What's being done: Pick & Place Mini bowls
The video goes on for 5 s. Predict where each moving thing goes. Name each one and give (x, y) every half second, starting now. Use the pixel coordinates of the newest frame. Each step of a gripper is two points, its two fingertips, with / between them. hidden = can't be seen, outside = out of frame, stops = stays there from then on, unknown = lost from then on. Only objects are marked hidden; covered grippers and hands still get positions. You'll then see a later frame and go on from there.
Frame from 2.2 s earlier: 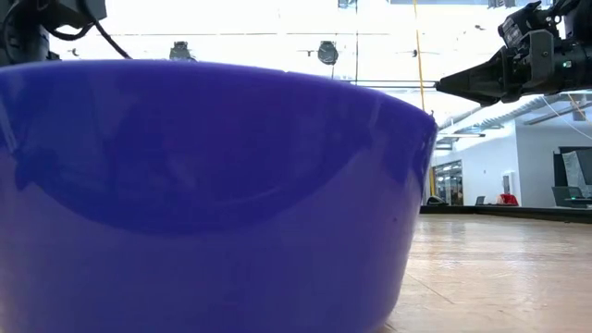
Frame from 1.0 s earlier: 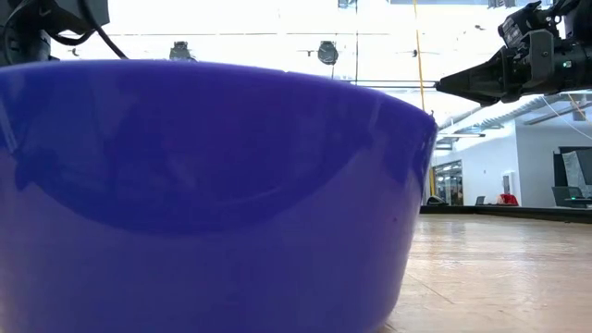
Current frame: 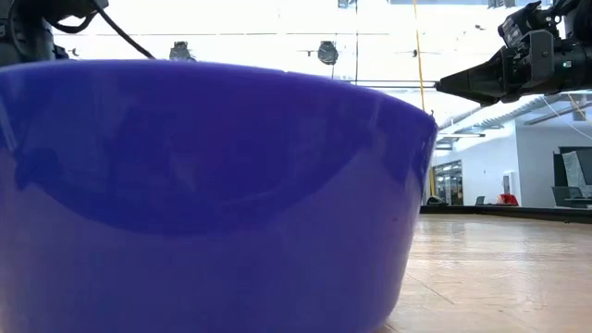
small yellow bowl: hidden hidden hidden hidden (228, 33) (252, 14) (260, 2) hidden hidden hidden hidden
robot's left gripper: (53, 185)/(55, 185) (94, 158)/(95, 157) (128, 132)/(129, 131) (158, 97)/(159, 96) (207, 67)/(207, 66) (243, 30)/(243, 29) (246, 17)/(246, 16) (265, 35)/(265, 35) (271, 93)/(271, 93) (266, 105)/(267, 104) (266, 106)/(267, 105)

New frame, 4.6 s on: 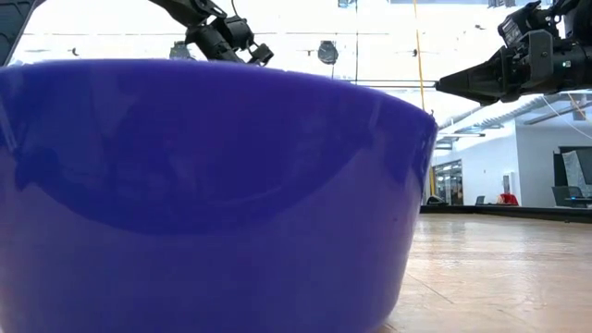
robot's left gripper: (265, 106)/(266, 105) (265, 107)/(265, 106) (263, 110)/(263, 109) (265, 108)/(267, 107) (262, 112)/(266, 108) (272, 105)/(275, 103) (277, 58)/(277, 57) (232, 16)/(232, 15) (212, 12)/(213, 11) (179, 0)/outside (156, 26)/(156, 26)
robot's right gripper: (440, 78)/(437, 82) (440, 78)/(437, 82) (440, 78)/(437, 82) (440, 78)/(437, 82) (440, 78)/(437, 82) (440, 78)/(437, 82) (440, 79)/(437, 84) (450, 68)/(443, 78) outside/(470, 12) outside outside

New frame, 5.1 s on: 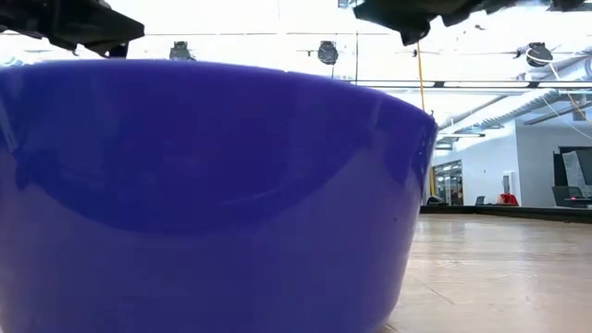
purple plastic bowl: (202, 196) (202, 196) (202, 196) (202, 196) (202, 196) (202, 196) (202, 196) (202, 196) (200, 196) (191, 193) (184, 191)
small yellow bowl: hidden hidden hidden hidden hidden hidden hidden hidden (366, 204) (379, 192) hidden
robot's left gripper: (155, 28)/(154, 28) (139, 42)/(138, 41) (133, 73)/(131, 71) (136, 96)/(134, 93) (137, 96)/(136, 95) (137, 99)/(136, 98) (137, 102)/(135, 99) stops
robot's right gripper: outside/(357, 11) (354, 91)/(347, 98) (345, 125)/(352, 134) (353, 156)/(365, 166) (339, 173)/(352, 183) (358, 189)/(367, 193) (381, 192)/(387, 196) (374, 186)/(379, 190) (375, 187)/(376, 188) (342, 167)/(343, 167) (341, 151)/(341, 151)

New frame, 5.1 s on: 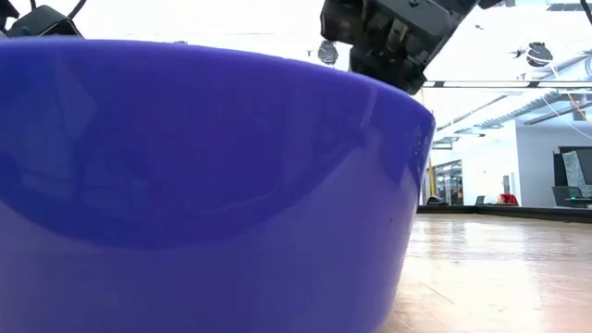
small yellow bowl: hidden (339, 39) (329, 19) (296, 9) (263, 0) (274, 34) hidden hidden hidden hidden hidden
robot's right gripper: (334, 135)/(334, 135) (332, 47)/(332, 47) (325, 30)/(325, 31) (293, 7)/(293, 7) (275, 11)/(275, 12) (291, 45)/(291, 45) (299, 84)/(300, 84) (304, 104)/(305, 105) (307, 108)/(308, 108) stops

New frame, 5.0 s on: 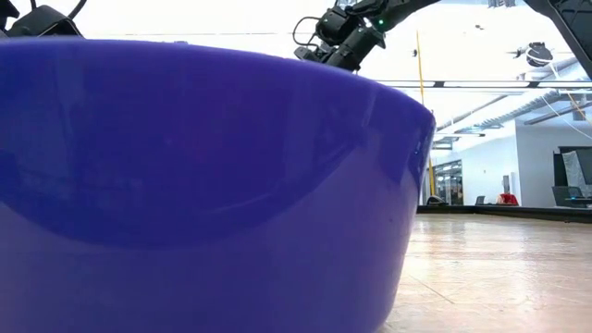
robot's right gripper: (305, 110)/(305, 110) (301, 118)/(301, 119) (298, 113)/(300, 115) (297, 92)/(304, 101) (305, 39)/(310, 51) outside outside outside outside outside outside

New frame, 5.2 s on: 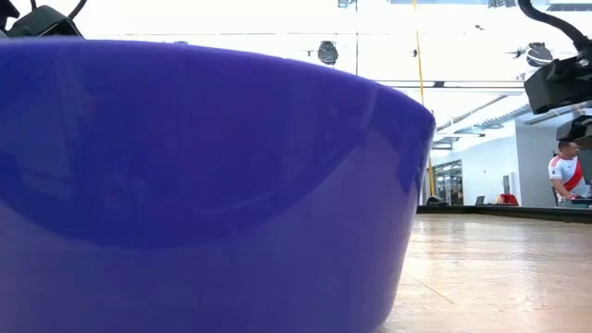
robot's right gripper: outside outside outside outside outside outside outside outside outside outside (544, 183)/(543, 183)

